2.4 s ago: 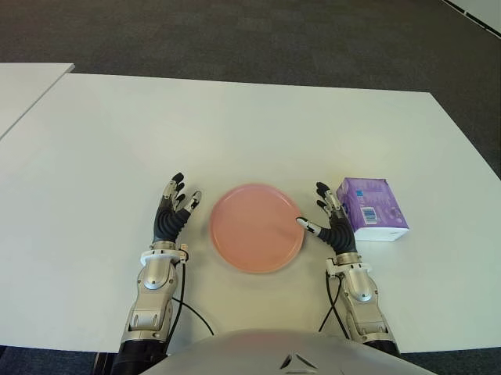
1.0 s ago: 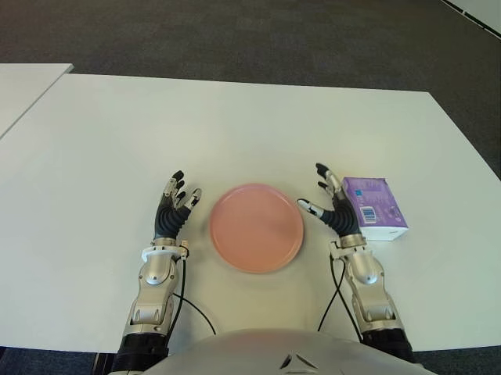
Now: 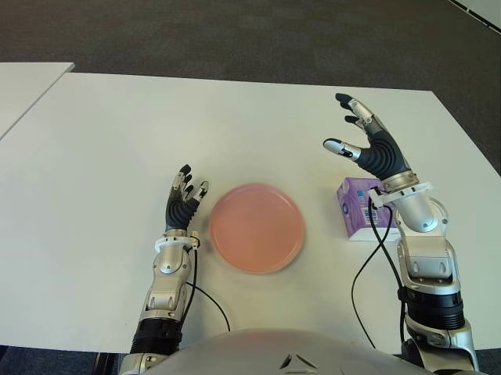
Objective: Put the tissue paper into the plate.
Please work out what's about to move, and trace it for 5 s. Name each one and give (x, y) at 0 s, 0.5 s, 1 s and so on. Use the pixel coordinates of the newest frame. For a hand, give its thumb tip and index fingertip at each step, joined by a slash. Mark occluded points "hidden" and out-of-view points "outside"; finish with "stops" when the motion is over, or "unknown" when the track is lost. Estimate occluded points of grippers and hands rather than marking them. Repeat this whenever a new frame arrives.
right robot hand: (325, 144)/(337, 96) (343, 120)/(352, 75) (348, 139)/(351, 99) (352, 175)/(349, 140) (355, 194)/(349, 159) (354, 206)/(345, 168) (358, 214)/(347, 175) (378, 211)/(369, 169) (393, 212)/(385, 169) (390, 220)/(381, 178) (387, 227)/(377, 185)

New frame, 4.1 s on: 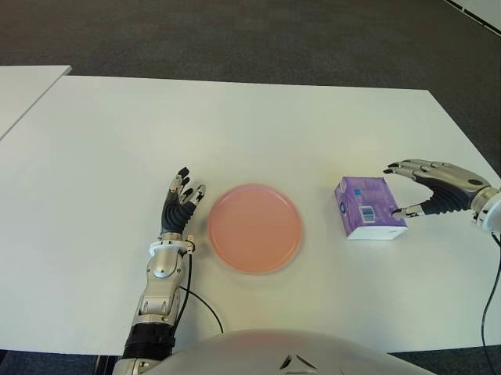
purple tissue pack: (371, 209) (371, 209) (371, 209) (371, 209) (371, 209) (371, 209) (371, 209) (369, 207) (370, 201) (370, 195) (363, 195)
right robot hand: (393, 214)/(384, 172) (389, 221)/(380, 179) (386, 229)/(377, 187) (375, 235)/(361, 191) (371, 236)/(355, 191) (369, 235)/(353, 191) (369, 236)/(353, 192) (365, 230)/(354, 189) (362, 223)/(356, 183) (360, 218)/(357, 179) (352, 220)/(350, 180)

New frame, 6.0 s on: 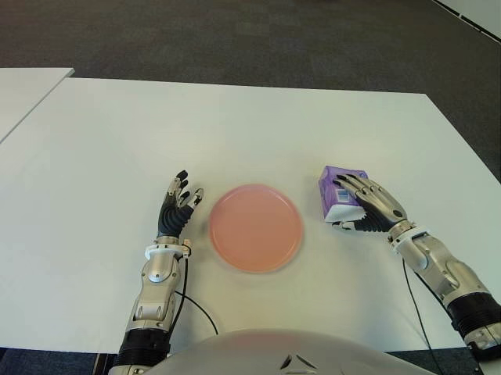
purple tissue pack: (346, 195) (339, 190) (336, 188) (334, 189) (331, 191) (329, 192) (328, 193) stops
right robot hand: (333, 224)/(333, 181) (324, 218)/(328, 176) (320, 215)/(325, 173) (318, 216)/(324, 175) (315, 217)/(322, 179) (313, 217)/(321, 181) (310, 217)/(320, 183) (309, 217)/(319, 185) (309, 216)/(320, 185) (308, 215)/(321, 184) (306, 210)/(321, 181)

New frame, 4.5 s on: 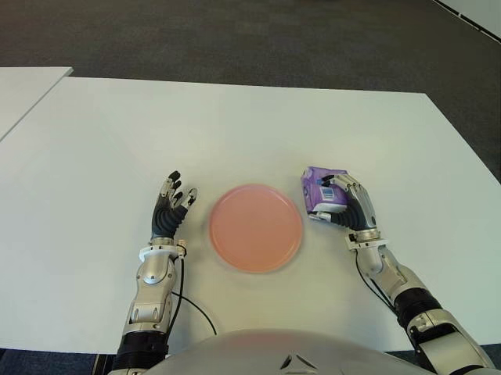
purple tissue pack: (326, 193) (324, 192) (322, 194) (327, 187) (327, 176) (323, 171) (320, 165) (312, 166) (285, 162) (261, 191) (253, 197)
right robot hand: (308, 215)/(321, 184) (306, 210)/(321, 181) (304, 205)/(321, 176) (307, 193)/(324, 166) (304, 182)/(322, 152) (300, 180)/(318, 148) (296, 178)/(315, 144) (289, 180)/(305, 145) (263, 187)/(274, 145) (244, 214)/(246, 170) (237, 220)/(236, 176)

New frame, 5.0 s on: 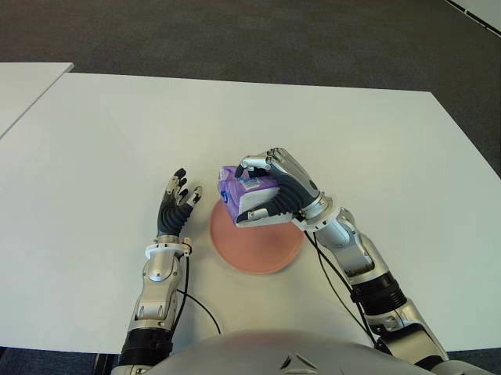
purple tissue pack: (253, 197) (255, 203) (258, 203) (261, 202) (261, 210) (260, 218) (260, 224) (261, 227) (261, 221) (261, 215) (261, 215)
right robot hand: (237, 220)/(236, 176) (238, 223)/(236, 182) (239, 220)/(240, 182) (240, 216)/(243, 180) (242, 229)/(236, 188) (243, 242)/(228, 195) (245, 251)/(223, 200) (247, 253)/(224, 202) (252, 234)/(233, 183) (258, 216)/(241, 163) (277, 179)/(266, 118)

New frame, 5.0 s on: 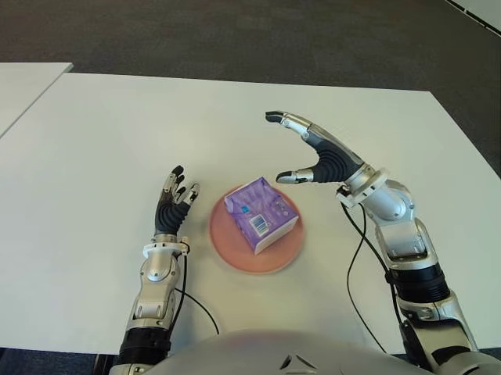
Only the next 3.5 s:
right robot hand: (277, 179)/(266, 118) (292, 160)/(289, 97) (313, 159)/(328, 103) (329, 159)/(360, 110) (328, 162)/(361, 120) (327, 162)/(360, 120) (327, 162)/(360, 120) (305, 186)/(323, 162)

